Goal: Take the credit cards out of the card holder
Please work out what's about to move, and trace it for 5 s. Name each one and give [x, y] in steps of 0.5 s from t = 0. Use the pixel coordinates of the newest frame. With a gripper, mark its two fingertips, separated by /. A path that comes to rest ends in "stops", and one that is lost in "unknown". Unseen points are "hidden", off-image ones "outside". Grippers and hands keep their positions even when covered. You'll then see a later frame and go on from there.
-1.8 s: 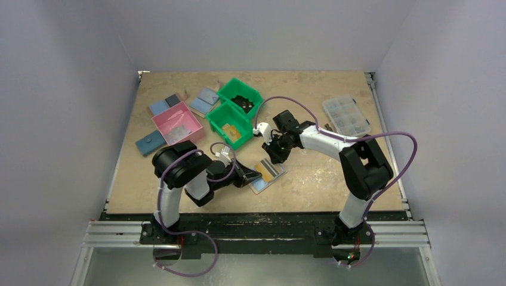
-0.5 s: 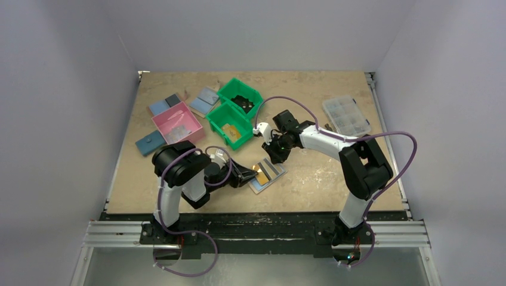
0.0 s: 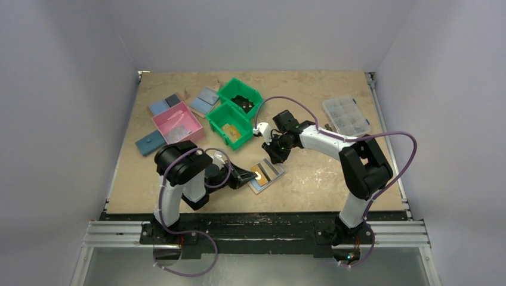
gold credit card with black stripe: [260, 175] [255, 182] [253, 176] [251, 170] [257, 166] [264, 164] [270, 169] [276, 174] [279, 175] stops
robot's left gripper: [255, 175]/[256, 174] [250, 182]/[250, 181] [250, 175]/[250, 175] [246, 170]/[247, 170] [252, 160]/[253, 160] [261, 163]/[262, 164] [271, 172]/[271, 173] [274, 173]/[275, 174] [267, 165]/[277, 177] [243, 182]/[251, 176] [263, 176]/[266, 164]
robot's right gripper: [273, 163]/[274, 161] [273, 163]/[274, 161] [282, 169]/[283, 166] [286, 164]/[287, 159] [288, 165]/[289, 156] [290, 181]/[285, 164] [291, 180]/[286, 163] [288, 178]/[285, 170] [286, 175]/[286, 174] [288, 172]/[288, 172] [288, 170]/[288, 169]

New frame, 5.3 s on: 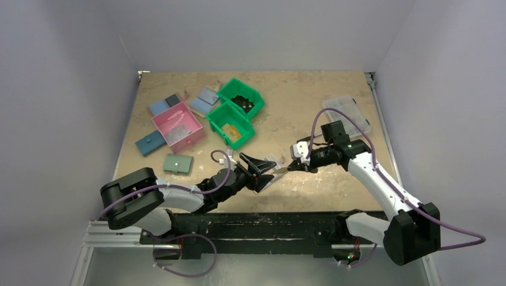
gold credit card with black stripe: [281, 170] [282, 169] [282, 168] [278, 165] [268, 158] [250, 141] [239, 123] [236, 126] [232, 132] stops
robot's left gripper: [273, 175]/[275, 163] [279, 172]/[280, 165] [281, 170]/[282, 168] [280, 169]/[280, 169] [266, 163]/[267, 163] [243, 146]/[244, 146] [237, 124]/[238, 124] [232, 125]/[233, 124] [231, 123]/[235, 119] [225, 114]/[232, 109] [239, 159]/[245, 159]
robot's right gripper: [288, 169]/[288, 168] [288, 169]/[288, 168] [290, 171]/[289, 169] [294, 188]/[287, 165] stops

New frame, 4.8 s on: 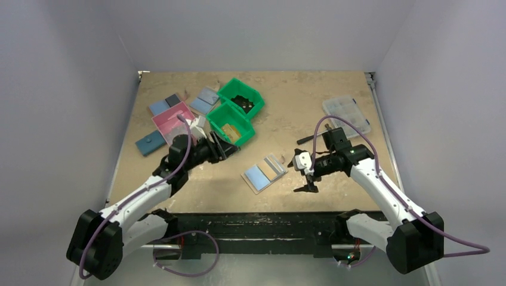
robot's left gripper: [232, 149]/[239, 147] [246, 170]/[253, 171] [252, 176]/[258, 177] [252, 178]/[259, 179] [253, 182]/[260, 182] [252, 183]/[259, 183] [260, 176]/[266, 175] stops
robot's right gripper: [294, 190]/[288, 167] [291, 181]/[289, 162] [292, 176]/[292, 160] [290, 171]/[291, 154] [283, 165]/[286, 152] [273, 167]/[275, 164] [269, 162]/[271, 159] [271, 164]/[274, 161] [272, 165]/[274, 162] [270, 167]/[272, 164] [268, 169]/[269, 168]

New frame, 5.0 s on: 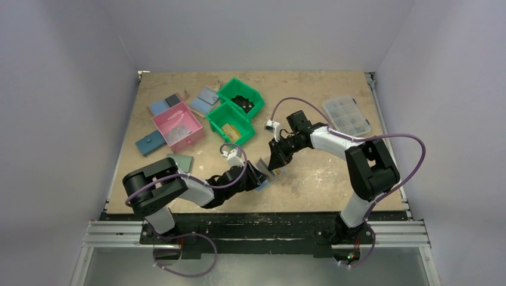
open card holder with blue sleeves: [264, 175] [263, 178] [263, 179] [263, 180] [263, 181] [263, 181] [265, 182] [268, 184] stops
robot's left gripper: [263, 177]/[267, 175] [257, 176]/[262, 173] [256, 172]/[262, 169] [254, 174]/[260, 168] [253, 175]/[259, 169] [253, 180]/[254, 178] [260, 179]/[261, 179] [262, 179]/[263, 179] stops
robot's right gripper: [268, 169]/[269, 168] [267, 170]/[268, 170] [265, 173]/[266, 172] [264, 177]/[265, 174] [262, 182]/[263, 179] [263, 182]/[263, 178] [266, 178]/[267, 173] [270, 172]/[271, 166] [271, 174]/[272, 168] [270, 177]/[271, 172] [270, 177]/[270, 176]

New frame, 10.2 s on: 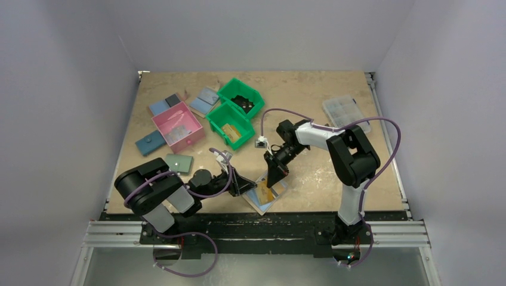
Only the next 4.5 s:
open card holder with blue sleeves: [265, 194] [265, 194] [264, 192] [263, 190] [262, 185] [261, 181] stops
gold credit card: [266, 192] [266, 192] [266, 190] [270, 185] [274, 179] [274, 174] [268, 166] [259, 156] [250, 147] [235, 124]
robot's left gripper: [255, 183]/[257, 184] [255, 183]/[256, 183] [254, 182]/[254, 183] [251, 181]/[251, 181] [241, 168]/[243, 168] [219, 160]/[233, 162] [243, 171]/[254, 174] [269, 170]/[274, 175] [262, 163]/[263, 163] [233, 123]/[234, 123]
robot's right gripper: [267, 186]/[267, 185] [268, 185]/[268, 185] [269, 183]/[269, 183] [274, 179]/[274, 179] [279, 170]/[279, 170] [279, 166]/[279, 166] [279, 167]/[279, 166] [279, 167]/[279, 167] [282, 165]/[282, 158] [284, 152]/[287, 138]

